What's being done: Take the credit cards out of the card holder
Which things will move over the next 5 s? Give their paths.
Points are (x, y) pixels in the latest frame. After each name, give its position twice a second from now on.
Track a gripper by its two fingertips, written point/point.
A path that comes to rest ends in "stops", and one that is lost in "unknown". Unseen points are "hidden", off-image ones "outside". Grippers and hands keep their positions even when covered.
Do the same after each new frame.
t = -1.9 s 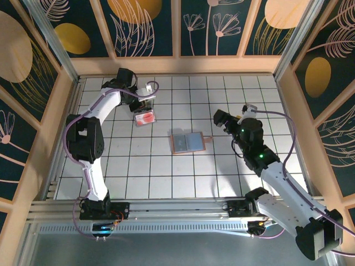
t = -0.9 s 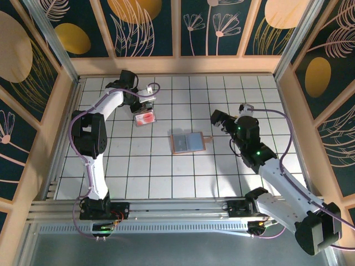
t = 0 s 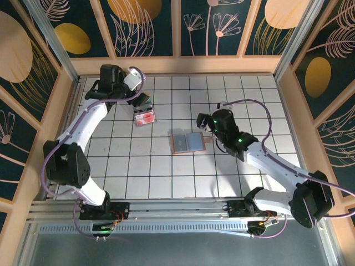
robot's left gripper: (133, 78)/(147, 93) (124, 92)/(143, 96) (119, 109)/(136, 107) (117, 111)/(134, 107) (117, 110)/(134, 107) (117, 110)/(134, 107) (116, 110)/(134, 106) (116, 110)/(134, 107) (122, 112)/(142, 111) (144, 125)/(163, 129) (150, 134)/(169, 139)
robot's right gripper: (202, 116)/(219, 119) (187, 132)/(201, 131) (176, 144)/(188, 142) (173, 145)/(185, 142) (174, 146)/(186, 144) (171, 146)/(180, 144) (174, 144)/(181, 143) (179, 141)/(187, 140) (189, 141)/(196, 140) (197, 140)/(202, 140) (203, 130)/(209, 131)

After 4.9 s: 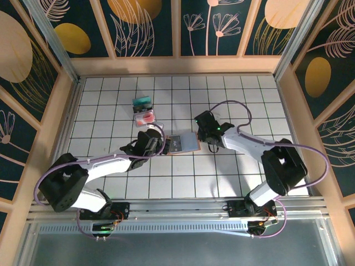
robot's left gripper: (150, 133)/(169, 138) (150, 137)/(169, 139) (148, 137)/(166, 138) (149, 140)/(167, 141) stops
robot's right gripper: (203, 134)/(208, 134) (193, 128)/(198, 129) (182, 138)/(186, 139) (178, 140)/(182, 140) (178, 141)/(181, 142) stops

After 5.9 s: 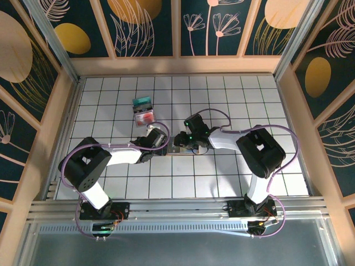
black VIP card: (174, 145) (174, 145) (173, 144) (174, 143) (176, 142) (177, 142) (182, 139) (187, 134) (186, 126) (184, 123) (182, 120)
robot's left gripper: (146, 140)/(164, 142) (146, 140)/(164, 142) (146, 140)/(164, 142) (146, 140)/(164, 142) (146, 140)/(164, 142) (146, 140)/(164, 142) (146, 140)/(164, 142) (145, 136)/(164, 137) (148, 119)/(165, 117) (160, 114)/(170, 113) (172, 116)/(176, 117)
robot's right gripper: (175, 143)/(180, 144) (174, 143)/(179, 144) (173, 141)/(177, 142) (173, 139)/(176, 140) (177, 139)/(179, 141) (180, 139)/(181, 139) (184, 139)/(184, 139) (190, 132)/(190, 132) (190, 125)/(190, 125) (187, 118)/(187, 118) (186, 117)/(186, 117)

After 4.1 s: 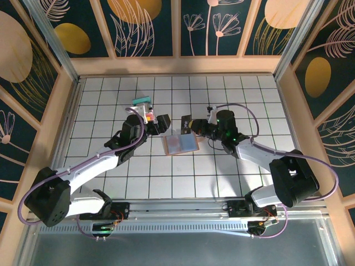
black VIP card: (186, 125) (184, 122) (181, 120) (179, 117) (169, 107) (152, 102) (145, 106) (144, 108) stops
robot's left gripper: (150, 117)/(167, 114) (164, 114)/(172, 114) (173, 117)/(177, 117) (176, 116)/(176, 116) (165, 105)/(165, 105) (150, 99)/(150, 99) (142, 100)/(142, 100) (143, 104)/(143, 104) (142, 104)/(142, 104) (142, 105)/(143, 106) (140, 100)/(142, 104)
robot's right gripper: (190, 124)/(190, 124) (187, 118)/(187, 118) (185, 116)/(185, 116) (184, 117)/(185, 117) (190, 117)/(194, 117) (198, 118)/(208, 120) (205, 116)/(218, 120) (208, 117)/(221, 122) stops

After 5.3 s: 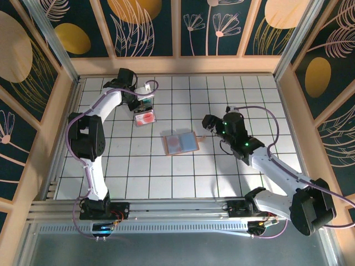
robot's left gripper: (141, 99)/(142, 103) (136, 85)/(143, 96) (116, 80)/(137, 88) (106, 99)/(126, 96) (107, 110)/(125, 104) (108, 111)/(126, 105) (109, 112)/(126, 105) (110, 112)/(127, 106) (111, 111)/(128, 106) (111, 111)/(128, 106) (115, 111)/(133, 107)
robot's right gripper: (206, 118)/(219, 123) (191, 122)/(204, 123) (181, 132)/(195, 131) (172, 137)/(185, 134) (169, 142)/(181, 138) (168, 146)/(181, 141) (169, 146)/(180, 142) (171, 145)/(179, 142) (175, 142)/(183, 139) (178, 137)/(186, 135) (183, 136)/(192, 135)

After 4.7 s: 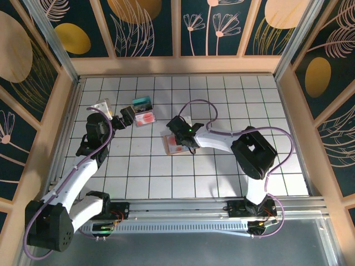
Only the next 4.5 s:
pink card holder: (181, 143) (181, 143) (181, 143) (181, 143) (181, 143) (182, 141) (189, 138) (195, 135) (191, 136) (190, 138)
robot's left gripper: (111, 111)/(129, 106) (119, 113)/(137, 110) (131, 125)/(149, 122) (126, 127)/(144, 121) (126, 128)/(143, 121) (126, 128)/(144, 121) (128, 126)/(146, 121) (141, 125)/(159, 125) (152, 126)/(170, 128) (160, 131)/(178, 135)
robot's right gripper: (181, 137)/(190, 135) (190, 137)/(198, 136) (186, 137)/(193, 137) (169, 143)/(176, 141) (169, 148)/(177, 145) (173, 145)/(176, 144) (180, 138)/(184, 138) (191, 136)/(191, 136) (186, 134)/(186, 134) (185, 138)/(186, 138)

